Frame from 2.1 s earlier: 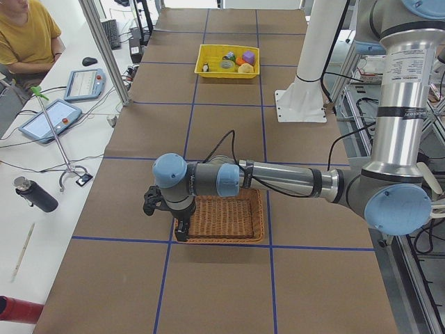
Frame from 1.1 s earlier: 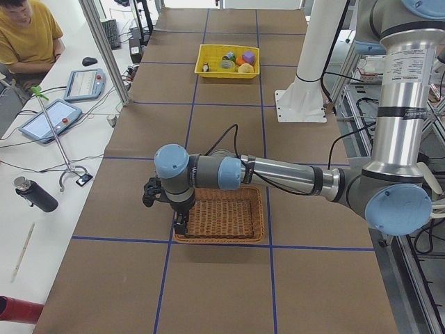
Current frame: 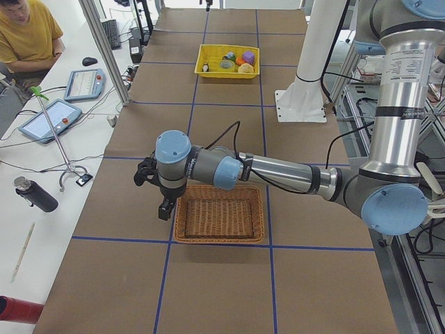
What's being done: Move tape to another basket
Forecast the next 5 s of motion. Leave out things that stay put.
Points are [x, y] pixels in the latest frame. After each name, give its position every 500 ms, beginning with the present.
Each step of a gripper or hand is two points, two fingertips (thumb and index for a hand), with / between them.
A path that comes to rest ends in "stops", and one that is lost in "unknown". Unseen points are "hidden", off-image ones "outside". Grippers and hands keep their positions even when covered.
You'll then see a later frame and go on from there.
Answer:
yellow tape roll: [227, 66] [227, 66] [227, 66] [227, 66] [227, 66] [227, 66] [221, 61] [212, 55] [207, 56] [209, 65] [212, 75]
human hand on the left: outside outside outside outside outside outside [47, 50]/[51, 54] [36, 45]/[43, 49] [24, 39]/[31, 44] [22, 39]/[29, 43] [20, 38]/[27, 42]
human hand on the right: outside outside outside outside outside outside [47, 41]/[44, 47] [38, 39]/[35, 45] [28, 36]/[23, 41] [26, 35]/[20, 40] [24, 33]/[17, 38]
robot's left gripper: [168, 216]/[178, 194] [166, 217]/[178, 195] [167, 217]/[178, 195] [167, 217]/[179, 195] [167, 218]/[179, 195] [167, 218]/[179, 196] [167, 219]/[179, 196] [167, 217]/[179, 195] [162, 206]/[176, 185] [153, 184]/[171, 167] [161, 151]/[176, 137]
robot's right gripper: [208, 11]/[201, 4] [214, 33]/[206, 28] [220, 51]/[213, 46] [224, 61]/[218, 55] [226, 65]/[220, 60] [224, 64]/[222, 63] [220, 58]/[218, 57] [210, 49]/[209, 48] [203, 50]/[201, 48] [205, 63]/[204, 61] [208, 74]/[207, 72]

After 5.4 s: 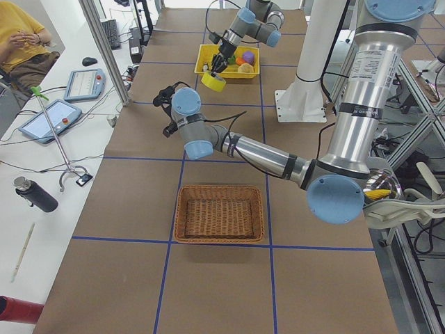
yellow tape roll: [213, 81] [215, 84] [216, 86] [217, 87] [218, 88] [218, 88] [218, 88] [216, 90] [211, 95] [205, 101] hidden
robot's left gripper: [172, 131]/[188, 117] [191, 111]/[206, 98] [201, 100]/[215, 86] [206, 92]/[218, 78] [207, 93]/[219, 79] [210, 92]/[220, 81] [212, 91]/[219, 82] [210, 93]/[217, 84] [207, 96]/[213, 87] [199, 107]/[204, 97] [199, 127]/[203, 115]
robot's right gripper: [211, 77]/[210, 75] [212, 80]/[210, 78] [213, 80]/[211, 79] [213, 81]/[212, 80] [214, 81]/[212, 80] [214, 81]/[212, 80] [216, 80]/[212, 77] [221, 76]/[213, 71] [218, 73]/[213, 69] [204, 66]/[202, 61] [191, 51]/[190, 43]

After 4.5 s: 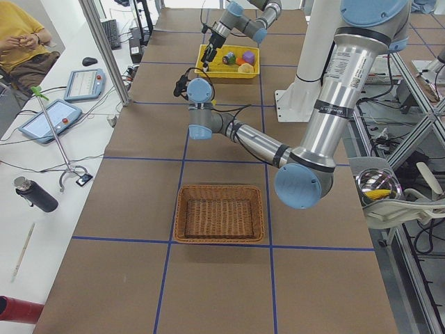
yellow tape roll: [205, 101] hidden hidden hidden hidden [223, 202] [222, 210] [222, 211] [222, 212] hidden hidden
robot's left gripper: [199, 107]/[204, 97] [199, 127]/[203, 116] [205, 153]/[206, 140] [215, 179]/[215, 166] [223, 201]/[223, 188] [224, 208]/[223, 195] [219, 211]/[218, 190] [206, 203]/[206, 181] [175, 192]/[178, 168] [151, 199]/[160, 176] [131, 225]/[147, 203]
robot's right gripper: [203, 66]/[202, 61] [191, 50]/[190, 43] [191, 31]/[188, 23] [200, 11]/[196, 4] [212, 5]/outside stops

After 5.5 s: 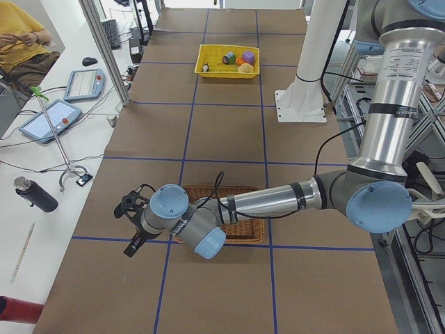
robot's left gripper: [131, 249]/[148, 227] [144, 254]/[159, 230] [164, 261]/[175, 236] [180, 251]/[189, 225] [181, 246]/[189, 221] stops
robot's right gripper: [216, 4]/outside [217, 5]/outside [217, 5]/outside [220, 5]/outside [222, 1]/outside stops

